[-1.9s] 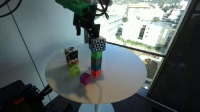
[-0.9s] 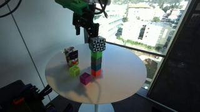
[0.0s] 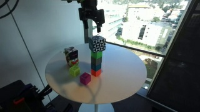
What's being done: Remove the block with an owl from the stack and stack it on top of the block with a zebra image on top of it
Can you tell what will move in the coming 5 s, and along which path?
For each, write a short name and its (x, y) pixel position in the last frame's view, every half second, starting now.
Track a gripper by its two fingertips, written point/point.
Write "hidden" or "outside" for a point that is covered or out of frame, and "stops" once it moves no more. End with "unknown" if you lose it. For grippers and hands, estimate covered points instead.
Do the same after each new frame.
gripper: (98, 33)/(87, 29) (99, 32)/(89, 30) (97, 33)/(87, 31) (98, 34)/(89, 31) (99, 35)/(90, 32) (99, 37)/(91, 34) (99, 38)/(91, 35) (99, 39)/(91, 37) (100, 41)/(91, 38) (99, 43)/(92, 40) (97, 42)/(93, 40)

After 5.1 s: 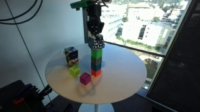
soft cube with black-and-white pattern: (96, 42) (91, 38) (86, 34) (78, 37) (74, 39) (73, 39) (71, 40) (69, 40) (69, 41) (70, 43) (70, 44)
gripper: (96, 40)/(93, 39) (92, 33)/(90, 33) (86, 32)/(84, 32) (77, 35)/(75, 34) (75, 37)/(72, 37) (74, 37)/(72, 37) (73, 38)/(71, 38) (70, 38)/(67, 38) (69, 39)/(67, 39) (70, 41)/(68, 41) (70, 42)/(68, 42)

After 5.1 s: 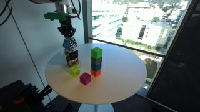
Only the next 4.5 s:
gripper: (70, 42)/(68, 42) (70, 42)/(68, 42) (70, 43)/(68, 43) (72, 43)/(66, 43) (73, 42)/(64, 41) (72, 42)/(62, 40) (73, 39)/(63, 37) (75, 35)/(65, 33) (78, 34)/(68, 33) (74, 31)/(62, 29)

